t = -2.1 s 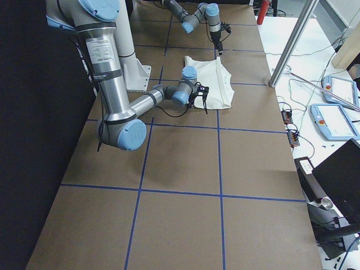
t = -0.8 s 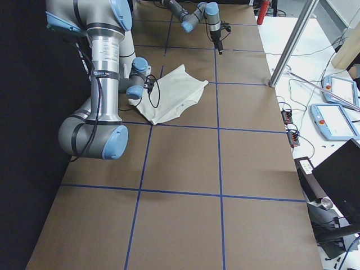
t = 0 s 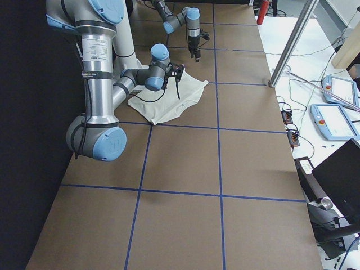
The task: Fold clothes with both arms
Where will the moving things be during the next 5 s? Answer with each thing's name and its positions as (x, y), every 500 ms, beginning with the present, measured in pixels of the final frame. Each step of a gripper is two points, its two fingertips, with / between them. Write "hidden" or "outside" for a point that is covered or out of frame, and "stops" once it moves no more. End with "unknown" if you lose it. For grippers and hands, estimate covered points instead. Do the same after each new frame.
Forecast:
cream white shirt: (169, 94) (169, 94) (169, 94) (178, 91) (186, 88) (194, 86) (201, 85) (207, 83) stops
robot's left gripper: (193, 58)/(197, 63) (177, 66)/(182, 71) (176, 69)/(179, 71) (180, 69)/(180, 69) (199, 65)/(199, 65) (221, 67)/(221, 67) (231, 67)/(231, 67) (233, 67)/(234, 68) (233, 60)/(236, 64) (226, 51)/(229, 55) (219, 44)/(222, 48)
robot's right gripper: (170, 75)/(166, 88) (181, 71)/(176, 85) (182, 70)/(178, 84) (182, 71)/(178, 84) (182, 72)/(178, 85) (183, 74)/(178, 87) (184, 76)/(179, 89) (185, 78)/(180, 91) (186, 83)/(182, 95) (181, 83)/(180, 93) (175, 86)/(176, 95)

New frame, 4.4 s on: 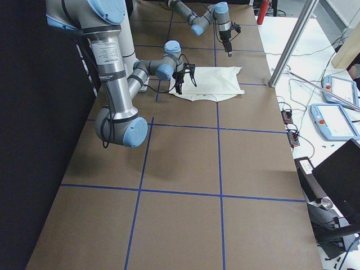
robot's left gripper: (227, 52)/(230, 57) (220, 44)/(222, 48) (219, 43)/(221, 48) (218, 44)/(220, 48) (218, 44)/(220, 48) (218, 44)/(220, 48) (216, 46)/(218, 50) (215, 47)/(217, 51) (215, 47)/(216, 52) (206, 53)/(208, 58) (183, 62)/(187, 67)
robot's right gripper: (182, 83)/(181, 94) (176, 86)/(176, 95) (173, 86)/(174, 94) (175, 89)/(177, 96) (176, 91)/(179, 98) (178, 91)/(180, 98) (178, 93)/(181, 100) (181, 97)/(184, 104) (184, 101)/(187, 108) (190, 85)/(192, 93) (189, 75)/(190, 86)

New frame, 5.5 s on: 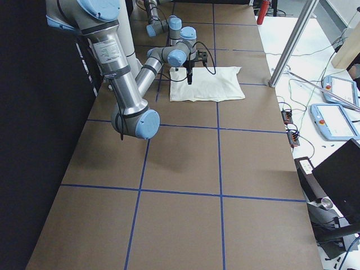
robot's right gripper: (189, 73)/(190, 84) (190, 73)/(191, 84) (191, 73)/(191, 84) (191, 74)/(192, 85) (191, 75)/(191, 85) (183, 76)/(178, 87) (176, 87)/(169, 96) (175, 91)/(168, 99) (174, 91)/(167, 99) (173, 92)/(168, 98) (173, 92)/(169, 96)

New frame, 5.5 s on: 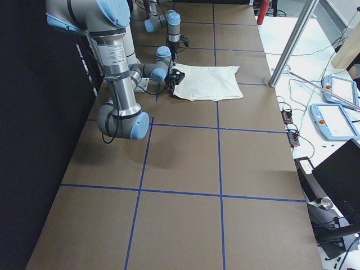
cream white shirt: (206, 83) (204, 82) (199, 80) (202, 80) (208, 82) (214, 83) (216, 83) (218, 83) stops
robot's left gripper: (174, 66)/(174, 66) (173, 64)/(173, 64) (169, 60)/(169, 60) (173, 58)/(173, 58) (200, 57)/(200, 57) (219, 61)/(219, 61) (223, 62)/(223, 62) (224, 60)/(224, 60) (224, 60)/(224, 61) (226, 55)/(229, 60) (224, 57)/(228, 61)
robot's right gripper: (174, 91)/(173, 92) (173, 89)/(173, 89) (165, 83)/(165, 83) (175, 79)/(174, 80) (204, 78)/(204, 79) (223, 84)/(222, 84) (227, 84)/(226, 85) (228, 86)/(227, 86) (228, 85)/(227, 86) (233, 82)/(228, 88) (239, 80)/(233, 90)

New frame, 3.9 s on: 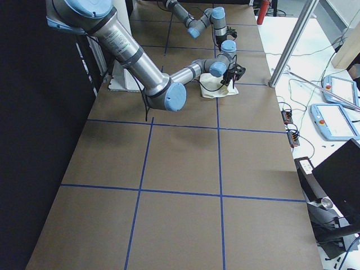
cream white shirt: (219, 83) (219, 82) (220, 82) (220, 82) (220, 81) (217, 80) (215, 79) stops
robot's left gripper: (224, 60)/(224, 61) (225, 58)/(227, 61) (227, 54)/(230, 59) (216, 63)/(219, 66) (211, 67)/(212, 69) (204, 69)/(205, 71) (197, 67)/(197, 69) (196, 56)/(195, 57) (216, 28)/(215, 31) outside/(224, 5) outside
robot's right gripper: (228, 86)/(227, 86) (231, 83)/(227, 88) (238, 79)/(231, 89) (242, 83)/(236, 93) (243, 83)/(237, 94) (243, 83)/(237, 94) (243, 83)/(237, 94) (242, 87)/(236, 98) (241, 108)/(240, 121) (238, 150)/(243, 166) (218, 172)/(223, 193)

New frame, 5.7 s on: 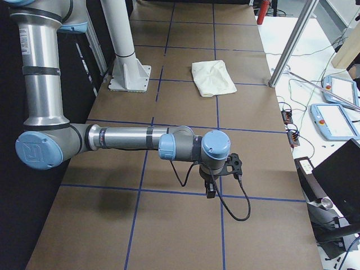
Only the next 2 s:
robot's right gripper: (206, 172)/(209, 193) (203, 174)/(205, 195) (199, 176)/(199, 197) (202, 164)/(203, 184) (202, 163)/(203, 183)

